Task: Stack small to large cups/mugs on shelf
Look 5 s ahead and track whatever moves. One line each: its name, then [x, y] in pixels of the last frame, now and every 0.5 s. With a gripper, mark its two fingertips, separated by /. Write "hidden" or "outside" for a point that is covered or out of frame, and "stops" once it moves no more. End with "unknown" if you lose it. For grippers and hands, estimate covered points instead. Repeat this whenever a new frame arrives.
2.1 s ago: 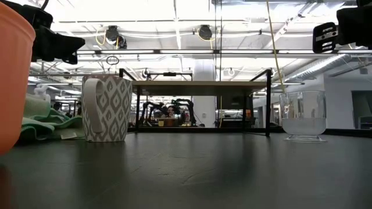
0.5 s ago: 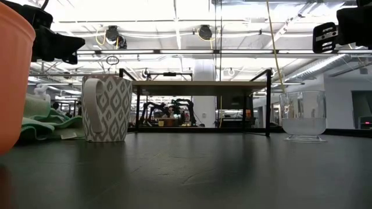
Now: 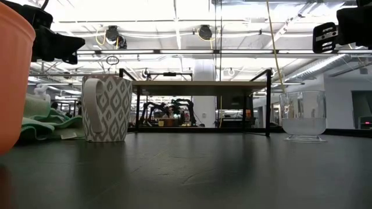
right gripper: [337, 12]/[338, 16] [337, 12]/[338, 16] [337, 12]/[338, 16] [337, 11]/[338, 16] [337, 12]/[338, 16] [337, 12]/[338, 16] [335, 3]/[336, 8] [298, 19]/[298, 23] [287, 38]/[288, 41] [287, 48]/[289, 50] [287, 58]/[290, 60]

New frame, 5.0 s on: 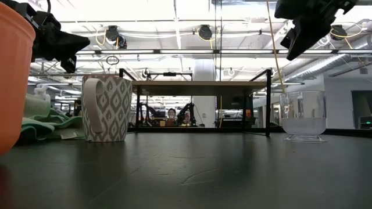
right gripper: [287, 58]/[290, 60] [295, 69]/[298, 70] [296, 72]/[299, 72] [297, 74]/[301, 75] [295, 77]/[299, 78] [293, 82]/[297, 83] [292, 85]/[296, 86] [288, 87]/[294, 87] [282, 89]/[291, 86] [286, 90]/[295, 86] [285, 98]/[295, 95]

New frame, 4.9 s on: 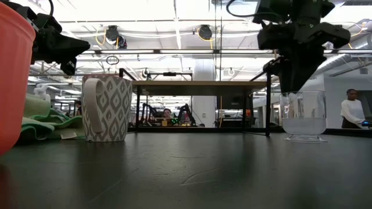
clear glass footed mug: [303, 116] [303, 116] [303, 116] [303, 116] [300, 114] [285, 83] [286, 45] [297, 31] [297, 29] [290, 32] [278, 32]
right gripper: [285, 96]/[295, 93] [286, 105]/[295, 103] [284, 107]/[292, 105] [285, 107]/[290, 105] [284, 106]/[287, 105] [273, 77]/[276, 77] [284, 39]/[287, 40] [304, 24]/[307, 26] [309, 24]/[313, 27] [304, 30]/[307, 33] [292, 32]/[294, 35]

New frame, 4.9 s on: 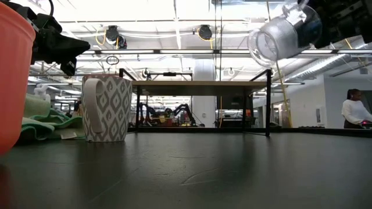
clear glass footed mug: [284, 35] [253, 19] [217, 13] [199, 14] [188, 19] [178, 28] [170, 39] [179, 58] [188, 67] stops
right gripper: [299, 35]/[302, 38] [263, 21]/[264, 25] [222, 15]/[223, 19] [203, 15]/[204, 18] [190, 21]/[191, 23] [181, 29]/[182, 31] [175, 38]/[176, 40] [181, 54]/[183, 55] [187, 61]/[189, 62] stops

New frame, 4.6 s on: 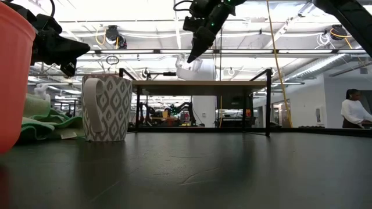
right gripper: [187, 62]/[189, 63] [185, 62]/[187, 63] [183, 62]/[185, 63] [189, 63]/[191, 64] [193, 65]/[195, 66] [192, 64]/[194, 65] [188, 57]/[189, 59] [190, 29]/[192, 31] [195, 9]/[197, 11] outside outside

